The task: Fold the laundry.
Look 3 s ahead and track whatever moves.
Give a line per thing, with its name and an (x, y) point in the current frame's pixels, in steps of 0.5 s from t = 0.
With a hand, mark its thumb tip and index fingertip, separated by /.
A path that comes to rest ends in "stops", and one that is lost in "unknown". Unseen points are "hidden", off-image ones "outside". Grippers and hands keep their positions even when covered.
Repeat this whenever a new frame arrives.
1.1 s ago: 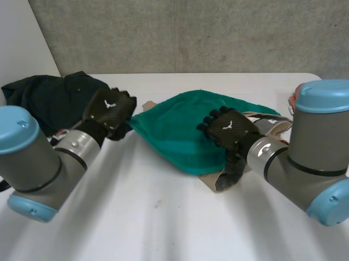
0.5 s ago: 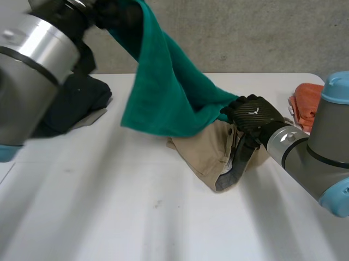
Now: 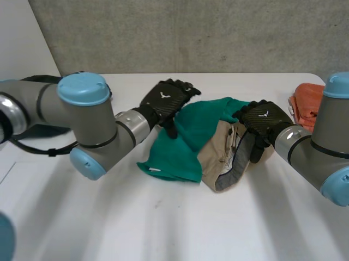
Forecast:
green towel: (185, 137) (188, 129) (152, 119) (106, 109) (61, 98) (63, 102) (63, 102)
khaki shorts: (219, 140) (219, 140) (219, 140) (219, 140) (219, 140) (220, 149) (204, 135)
left robot hand: (173, 136)/(199, 93) (176, 132)/(191, 109) (165, 132)/(181, 105) (151, 133)/(170, 97) (136, 135)/(160, 88) (134, 135)/(153, 91) (128, 100)/(138, 72)
right robot hand: (254, 160)/(234, 115) (258, 163)/(239, 118) (248, 169)/(229, 129) (234, 177)/(217, 142) (221, 185)/(204, 156) (216, 144)/(201, 126) (247, 101)/(234, 88)

